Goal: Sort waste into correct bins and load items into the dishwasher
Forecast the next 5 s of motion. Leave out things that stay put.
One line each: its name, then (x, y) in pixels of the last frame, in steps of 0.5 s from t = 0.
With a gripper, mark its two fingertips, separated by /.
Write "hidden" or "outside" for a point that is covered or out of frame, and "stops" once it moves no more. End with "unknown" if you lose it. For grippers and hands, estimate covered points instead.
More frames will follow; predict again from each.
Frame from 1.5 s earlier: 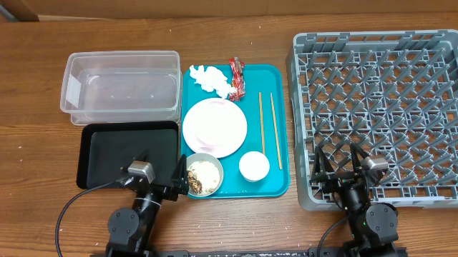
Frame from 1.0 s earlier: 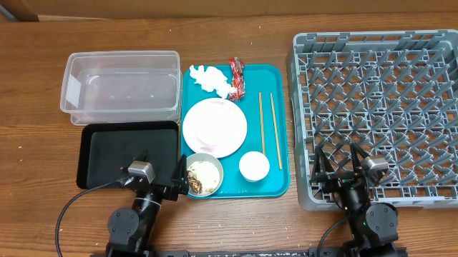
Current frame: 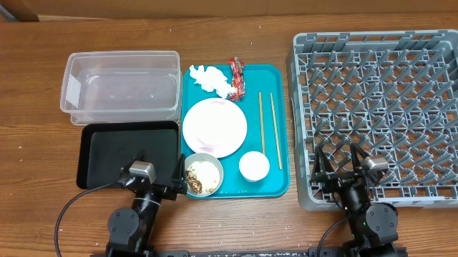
white cup: (254, 166) (254, 166) (254, 166) (254, 166) (254, 166) (252, 163) (229, 117) (237, 114) (236, 119) (246, 118) (254, 118)
robot's left gripper: (146, 151)/(182, 155) (143, 149)/(180, 155) (158, 145)/(192, 160) (173, 113)/(207, 121) (227, 149)/(255, 158) (239, 160)/(240, 160) (213, 110)/(213, 110) (228, 114)/(229, 114) (235, 122)/(236, 121) stops
robot's right gripper: (318, 146)/(351, 143) (316, 147)/(349, 143) (304, 160)/(331, 147) (301, 137)/(334, 137) (298, 133)/(330, 136) (298, 137)/(331, 141) (289, 132)/(315, 129) (247, 144)/(255, 123) (245, 140)/(249, 127) (255, 136)/(263, 120) (251, 135)/(261, 113)

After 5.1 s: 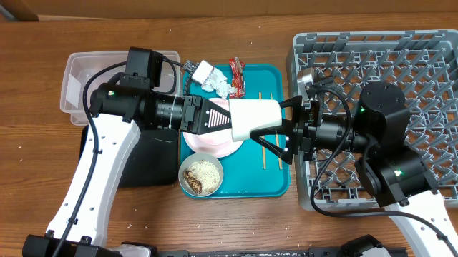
white cup: (255, 119) (280, 130) (305, 142) (330, 153) (327, 161) (325, 165) stops
grey bowl: (201, 175) (201, 175) (201, 175) (201, 175) (201, 175) (201, 175) (201, 175) (201, 175) (182, 164) (160, 147) (157, 134)
red wrapper: (237, 79) (237, 79) (237, 79) (237, 79) (237, 79) (237, 79) (237, 79) (237, 79) (241, 71) stops
white rice: (204, 176) (204, 176) (204, 176) (204, 176) (204, 176) (204, 176) (204, 176) (204, 176) (186, 166) hidden (152, 156)
brown food scrap: (193, 182) (193, 182) (193, 182) (193, 182) (193, 182) (193, 182) (193, 182) (193, 182) (177, 171) (151, 159) (143, 166)
robot's left gripper: (239, 121)/(239, 121) (236, 122)/(240, 121) (219, 123)/(234, 119) (213, 123)/(231, 120) (205, 128)/(224, 124) (171, 132)/(203, 132) (200, 163)/(228, 167) (220, 173)/(227, 174) (220, 176)/(220, 176) (160, 135)/(160, 135) (160, 129)/(160, 129)
robot's right gripper: (251, 135)/(260, 113) (251, 135)/(256, 118) (312, 155)/(332, 160) (327, 152)/(349, 163) (297, 131)/(328, 139) (265, 124)/(296, 124) (285, 114)/(322, 122) (305, 120)/(342, 133) stops

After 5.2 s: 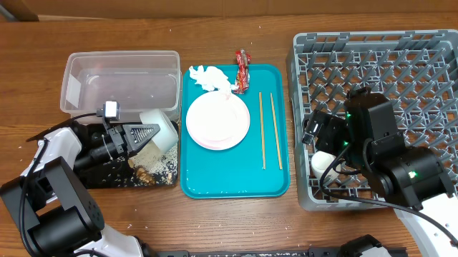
grey bowl: (160, 131) (160, 128) (180, 123) (200, 141) (202, 159) (204, 168) (204, 172) stops
red wrapper: (242, 71) (242, 71) (242, 71) (242, 71) (242, 71) (242, 71) (242, 71) (245, 71) (207, 59) (166, 73) (165, 87)
robot's left gripper: (159, 127)/(159, 127) (158, 125)/(158, 125) (183, 124)/(183, 124) (224, 148)/(224, 148) (225, 162)/(226, 162) (211, 161)/(245, 166) (224, 68)/(254, 71) (240, 77)/(255, 79) (242, 76)/(242, 76) (161, 82)/(164, 81) (168, 63)/(201, 56)
robot's right gripper: (305, 121)/(342, 135) (305, 121)/(342, 135) (296, 123)/(332, 132) (295, 127)/(331, 135) (299, 129)/(335, 141) (299, 129)/(335, 141) (299, 129)/(335, 141) (298, 130)/(335, 142) (296, 132)/(333, 144) stops

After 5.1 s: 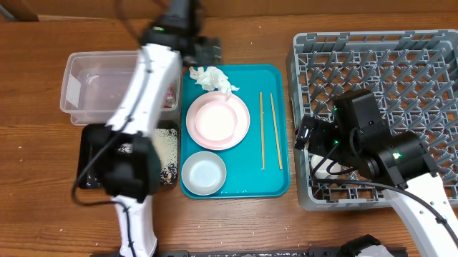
crumpled white napkin: (213, 80) hidden (201, 55) (144, 92) (142, 97) stops
robot's left gripper: (186, 59)/(219, 57) (219, 86)/(223, 86) (197, 58)/(197, 58) (137, 95)/(166, 83) (109, 99)/(151, 87) (84, 128)/(136, 115) (87, 125)/(137, 112) (92, 119)/(142, 106) (95, 117)/(143, 104) (95, 113)/(143, 100) (95, 113)/(143, 100)
robot's right gripper: (296, 132)/(332, 144) (296, 132)/(332, 144) (296, 132)/(332, 144) (296, 132)/(332, 144) (289, 132)/(321, 140) (224, 155)/(250, 153) (212, 167)/(228, 169) (219, 166)/(226, 167) (226, 170)/(226, 170) (227, 168)/(237, 168) (215, 167)/(248, 169)

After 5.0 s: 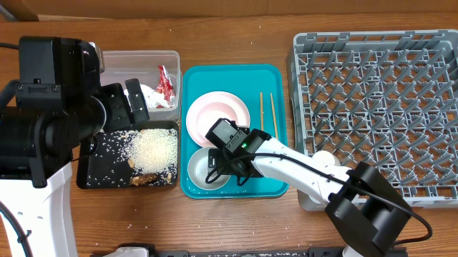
grey bowl: (209, 168) (209, 168) (209, 168) (209, 168) (209, 168) (209, 169) (207, 170) (215, 168) (319, 109) (381, 77) (381, 87)
robot's left gripper: (95, 113)/(143, 100) (95, 125)/(143, 112) (110, 127)/(152, 120) (136, 157)/(172, 157) stops
robot's right gripper: (215, 167)/(248, 169) (215, 167)/(248, 169) (215, 166)/(248, 168) (215, 166)/(248, 168) (215, 166)/(248, 168) (212, 163)/(245, 165) (228, 168)/(234, 168) (240, 167)/(240, 167) (351, 101)/(351, 101) (406, 102)/(406, 102) (389, 105)/(389, 105)

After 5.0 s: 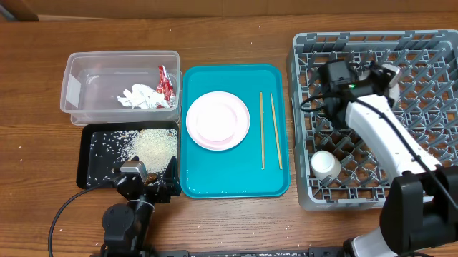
grey bowl: (381, 87) (371, 88) (368, 87) (368, 89) (359, 94) (350, 101) (339, 109) (332, 113) (332, 113) hidden (329, 119)
wooden chopstick: (262, 131) (262, 131) (262, 131) (262, 131) (262, 131) (262, 131) (262, 131) (262, 131) (264, 124) (285, 91) (306, 99)
robot's right gripper: (389, 105)/(389, 105) (371, 106)/(371, 106) (382, 99)/(382, 99) (378, 103)/(378, 103) (367, 114)/(371, 115) (341, 111)/(360, 118) (292, 102)/(317, 108) (261, 135)/(270, 135) (266, 145)/(266, 145) (297, 97)/(297, 97) (297, 108)/(308, 107)

